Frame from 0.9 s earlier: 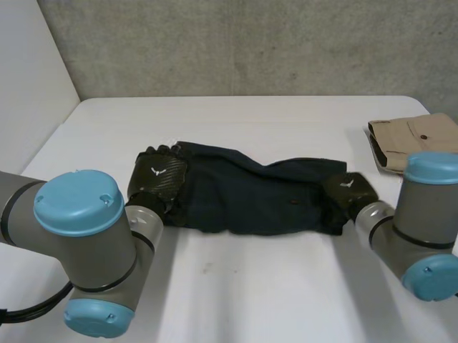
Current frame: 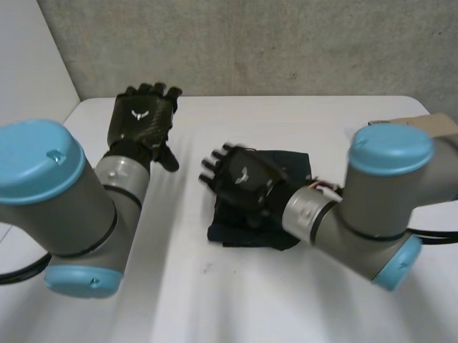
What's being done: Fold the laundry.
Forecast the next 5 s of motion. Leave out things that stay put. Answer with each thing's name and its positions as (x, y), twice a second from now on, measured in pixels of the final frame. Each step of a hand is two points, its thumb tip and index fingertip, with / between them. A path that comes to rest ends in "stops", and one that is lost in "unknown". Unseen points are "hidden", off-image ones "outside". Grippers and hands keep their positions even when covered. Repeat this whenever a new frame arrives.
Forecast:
dark navy shorts: (264, 201) (264, 201) (259, 206) (258, 203) (258, 201) (279, 188) (309, 166) (367, 119) (415, 124) (440, 106) (414, 134)
left robot hand: (173, 167)/(177, 91) (252, 194)/(277, 132) (228, 220)/(237, 172) (229, 209)/(253, 145) (230, 198)/(270, 117) (230, 198)/(270, 119) (230, 198)/(269, 120) (229, 198)/(267, 121) stops
right robot hand: (254, 222)/(202, 177) (314, 179)/(298, 123) (303, 205)/(289, 175) (288, 230)/(270, 186) (273, 255)/(251, 197) (295, 225)/(279, 180) (326, 187)/(314, 151) (389, 130)/(373, 90) (452, 136)/(439, 102) outside (441, 145)/(423, 101)

